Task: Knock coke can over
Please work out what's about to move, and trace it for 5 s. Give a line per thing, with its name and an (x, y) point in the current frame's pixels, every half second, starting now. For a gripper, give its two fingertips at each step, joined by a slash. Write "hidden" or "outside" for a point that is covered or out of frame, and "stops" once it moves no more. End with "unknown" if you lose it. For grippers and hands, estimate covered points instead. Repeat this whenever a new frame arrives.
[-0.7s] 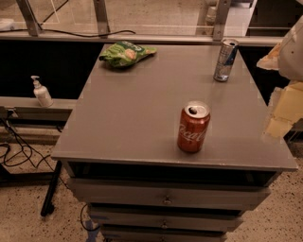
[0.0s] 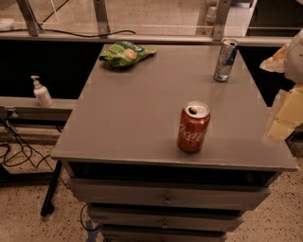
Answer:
red coke can: (194, 127) (194, 127) (194, 127) (194, 127) (194, 127) (194, 127) (194, 127) (194, 127) (187, 119) (178, 106) (172, 98)
robot gripper: (262, 66)/(268, 140) (268, 82)/(272, 155) (261, 92)/(260, 162) (251, 96)/(247, 164) (249, 93)/(245, 163) (235, 94)/(225, 156) (215, 96)/(200, 152) (201, 95)/(181, 145) (190, 82)/(168, 129) (177, 65)/(155, 108) (168, 52)/(145, 93)

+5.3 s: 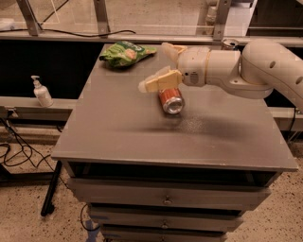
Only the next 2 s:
robot gripper: (164, 46)/(142, 87) (174, 56)/(153, 96) (189, 65)/(170, 106) (211, 68)/(192, 112) (241, 74)/(223, 121)

